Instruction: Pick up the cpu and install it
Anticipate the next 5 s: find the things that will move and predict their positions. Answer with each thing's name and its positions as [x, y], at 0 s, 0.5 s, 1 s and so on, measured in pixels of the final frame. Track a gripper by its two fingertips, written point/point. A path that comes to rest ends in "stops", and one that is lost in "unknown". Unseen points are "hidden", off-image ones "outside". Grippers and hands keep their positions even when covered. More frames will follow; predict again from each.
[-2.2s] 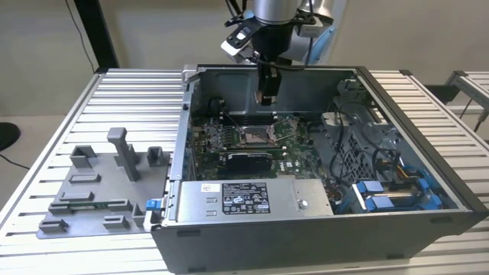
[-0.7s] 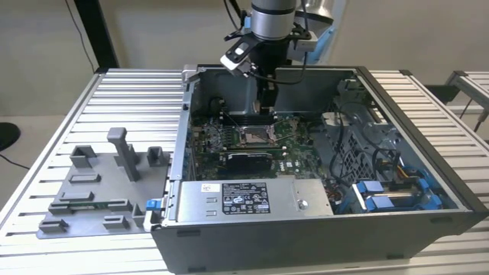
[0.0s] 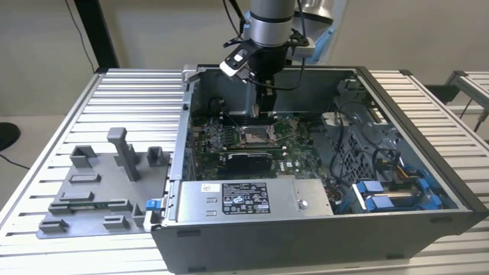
square CPU chip: [261, 112] [260, 114] [260, 116] [259, 119] [257, 121] [256, 123] [256, 125] stops
gripper: [260, 112]/[260, 112] [260, 115]/[260, 115] [259, 117]/[259, 117] [259, 120]/[259, 120] [257, 122]/[257, 122] [255, 125]/[255, 125] [255, 127]/[255, 127] stops

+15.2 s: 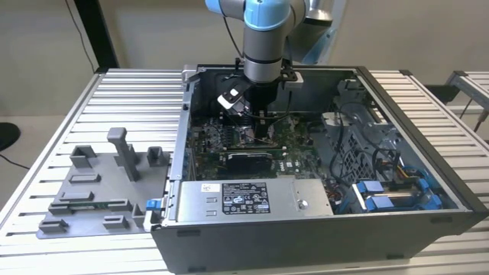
gripper: [255, 137]/[255, 137] [258, 145]/[254, 122] [258, 144]/[253, 121] [258, 140]/[254, 117] [260, 133]/[255, 111] [261, 127]/[256, 104] [260, 123]/[257, 109] [258, 119]/[258, 119] stops

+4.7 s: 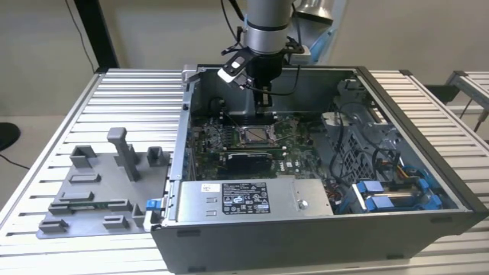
gripper: [258, 118]/[258, 118] [262, 118]/[262, 118] [271, 118]/[271, 118] [280, 118]/[280, 118] [288, 118]/[288, 118] [296, 119]/[296, 119] [300, 119]/[300, 119] [299, 119]/[299, 119] [305, 121]/[305, 121] stops

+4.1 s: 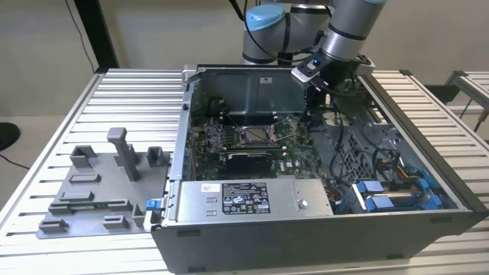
gripper: [305, 121]/[305, 121] [306, 123]/[306, 123] [305, 124]/[305, 124] [304, 126]/[304, 126] [302, 128]/[302, 128] [300, 129]/[300, 129] [299, 129]/[299, 129] [297, 128]/[297, 128] stops

